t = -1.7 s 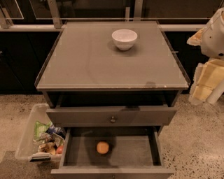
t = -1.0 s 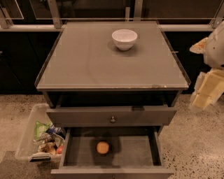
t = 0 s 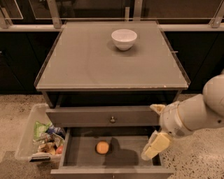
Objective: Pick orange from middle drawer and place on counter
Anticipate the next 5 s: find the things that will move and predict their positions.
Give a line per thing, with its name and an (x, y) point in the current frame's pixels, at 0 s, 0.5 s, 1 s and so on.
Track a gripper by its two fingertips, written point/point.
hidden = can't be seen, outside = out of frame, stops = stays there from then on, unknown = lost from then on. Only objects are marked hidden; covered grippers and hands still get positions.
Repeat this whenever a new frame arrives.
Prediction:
robot gripper: (151, 106)/(144, 158) (152, 109)/(144, 160) (149, 115)/(140, 162) (144, 122)/(134, 163) (139, 129)/(128, 165) (137, 131)/(125, 165) (132, 132)/(119, 164) (127, 132)/(113, 162) (126, 132)/(111, 160) (121, 131)/(106, 158) (119, 131)/(104, 159)

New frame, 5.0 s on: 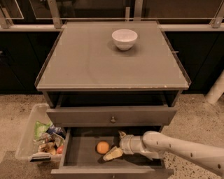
orange: (103, 148) (103, 148) (103, 148) (103, 148) (103, 148) (104, 145) (104, 144) (106, 144) (112, 145) (122, 145) (130, 139)
robot gripper: (119, 131)/(104, 159) (116, 130)/(100, 157) (115, 130)/(98, 157) (114, 132)/(97, 158) (112, 134)/(97, 156) (107, 138)/(98, 151) (105, 139)/(99, 150) (107, 139)/(101, 150) (113, 140)/(106, 152) (124, 139)/(117, 152) (131, 134)/(125, 147)

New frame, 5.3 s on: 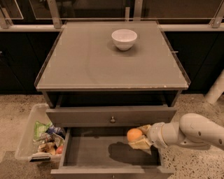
orange: (134, 136) (136, 134) (142, 130) (150, 126) (157, 121) (148, 100) (139, 79) (133, 64) (131, 62) (128, 59) (126, 60)
robot gripper: (135, 129)/(129, 144) (137, 127)/(130, 142) (143, 122)/(136, 139) (150, 116)/(142, 135) (157, 109)/(149, 132) (148, 88)/(142, 112) (138, 67)/(134, 92) (132, 54)/(130, 77) (130, 52)/(128, 74) (127, 50)/(125, 71) (125, 51)/(124, 70)

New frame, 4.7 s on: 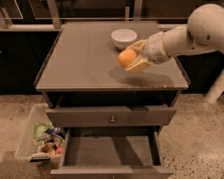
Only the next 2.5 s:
orange: (127, 58) (126, 60) (125, 62) (125, 63) (126, 62) (127, 60)
robot gripper: (126, 49)/(125, 70) (125, 51)/(123, 71) (124, 53)/(122, 72) (124, 55)/(122, 73) (125, 50)/(124, 78) (127, 45)/(127, 83)

